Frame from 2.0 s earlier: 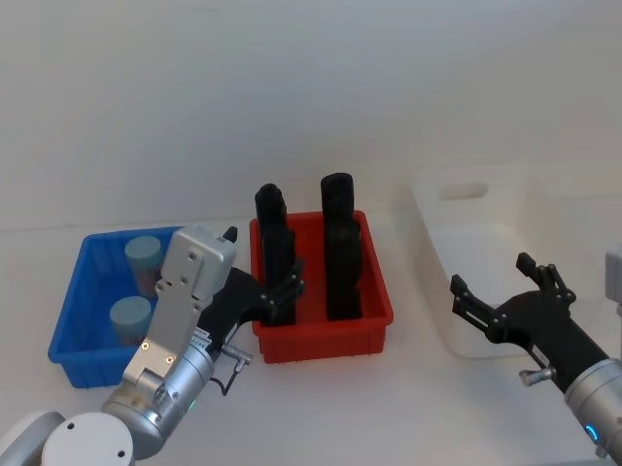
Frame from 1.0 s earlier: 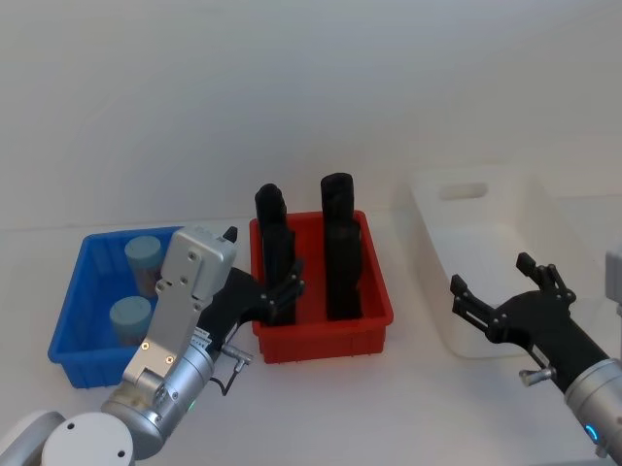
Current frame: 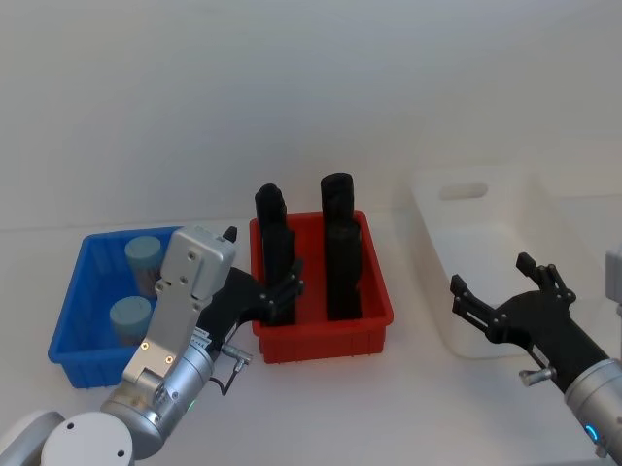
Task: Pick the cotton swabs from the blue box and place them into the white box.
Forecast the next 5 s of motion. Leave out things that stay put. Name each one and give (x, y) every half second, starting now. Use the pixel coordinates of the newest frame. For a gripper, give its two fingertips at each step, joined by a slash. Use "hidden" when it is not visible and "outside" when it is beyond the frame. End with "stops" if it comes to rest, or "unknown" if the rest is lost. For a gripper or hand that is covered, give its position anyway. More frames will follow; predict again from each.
cotton swab jar with light blue lid: (134, 328) hidden hidden hidden (134, 328) (134, 328) (134, 328) (137, 319) (148, 297) (179, 270) (227, 256)
robot's left gripper: (232, 236)/(295, 265) (203, 241)/(266, 265) (166, 259)/(228, 277) (145, 275)/(204, 289) (123, 286)/(181, 297) (106, 296)/(163, 304) (99, 304)/(154, 308) (113, 303)/(150, 305) (123, 273)/(161, 278) (157, 237)/(195, 248) (210, 219)/(247, 236)

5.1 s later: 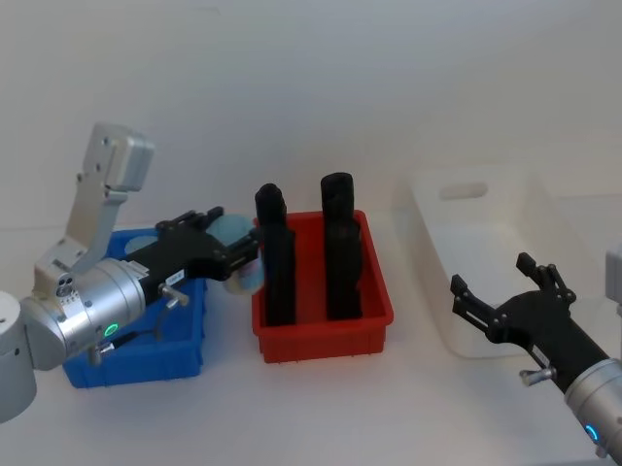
cotton swab jar with light blue lid: (237, 253) (286, 254) (301, 255) (307, 255) (309, 255) (309, 255) (309, 255) (305, 256) (300, 258) (304, 256) (341, 245)
robot's left gripper: (222, 218)/(258, 235) (272, 214)/(305, 235) (290, 213)/(322, 236) (295, 212)/(327, 236) (297, 212)/(328, 236) (297, 212)/(328, 236) (297, 212)/(328, 236) (297, 212)/(328, 236) (296, 212)/(328, 236) (288, 207)/(335, 243) (288, 207)/(335, 243)
robot's right gripper: (455, 281)/(518, 259) (452, 282)/(515, 259) (414, 296)/(473, 265) (355, 313)/(409, 268) (325, 313)/(377, 262) (317, 308)/(367, 260) (296, 304)/(344, 257) (281, 296)/(323, 254) (278, 290)/(309, 258) (277, 289)/(308, 257) (316, 275)/(348, 246)

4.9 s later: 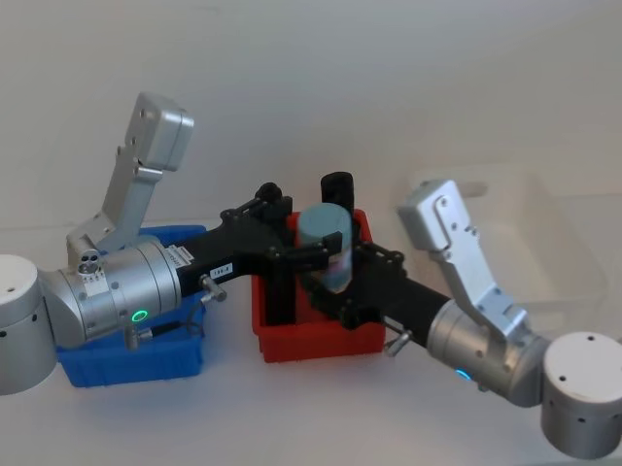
cotton swab jar with light blue lid: (326, 248) (401, 233) (481, 226) (531, 246) (531, 297) (531, 307) stops
robot's left gripper: (288, 207)/(335, 243) (288, 207)/(335, 243) (288, 207)/(335, 243) (288, 207)/(335, 243) (288, 207)/(335, 243) (288, 207)/(335, 243) (288, 207)/(335, 243) (285, 210)/(333, 245) (268, 219)/(322, 253) (250, 228)/(308, 260) (235, 235)/(298, 265)
robot's right gripper: (303, 278)/(336, 248) (377, 258)/(412, 235) (461, 243)/(500, 226) (512, 244)/(552, 231) (506, 244)/(564, 226) (508, 231)/(567, 214) (509, 225)/(569, 208) (503, 231)/(564, 213) (481, 254)/(542, 234) (458, 278)/(521, 255) (455, 282)/(518, 259)

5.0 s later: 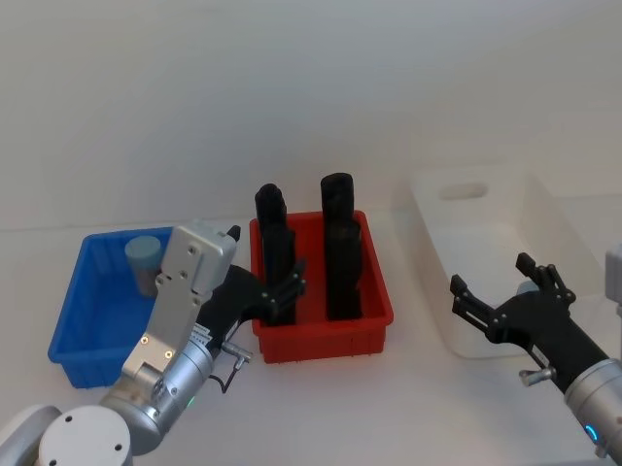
robot's right gripper: (455, 282)/(518, 259) (455, 281)/(518, 259) (455, 281)/(518, 259) (454, 281)/(517, 258) (437, 269)/(492, 242) (399, 258)/(445, 227) (359, 262)/(400, 227) (335, 269)/(373, 234) (327, 265)/(364, 232) (320, 260)/(348, 233) (324, 247)/(341, 230)

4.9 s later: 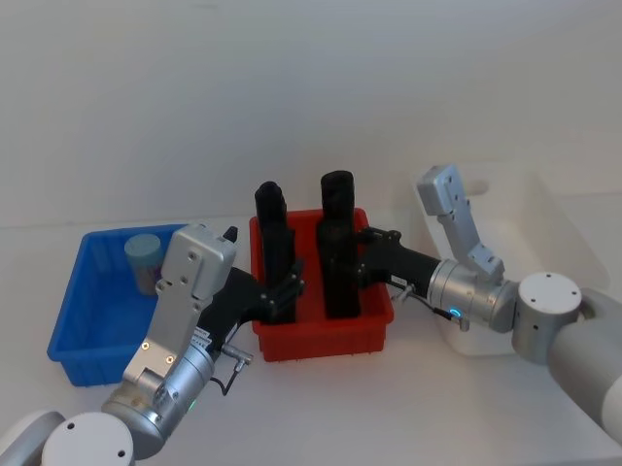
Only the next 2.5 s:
black roll of trash bags: (338, 270) (349, 230) (372, 181) (408, 156) (458, 163) (475, 243)
robot's right gripper: (322, 251)/(340, 233) (337, 209)/(355, 194) (363, 158)/(385, 144) (399, 133)/(424, 120) (446, 137)/(474, 128) (462, 162)/(501, 150)

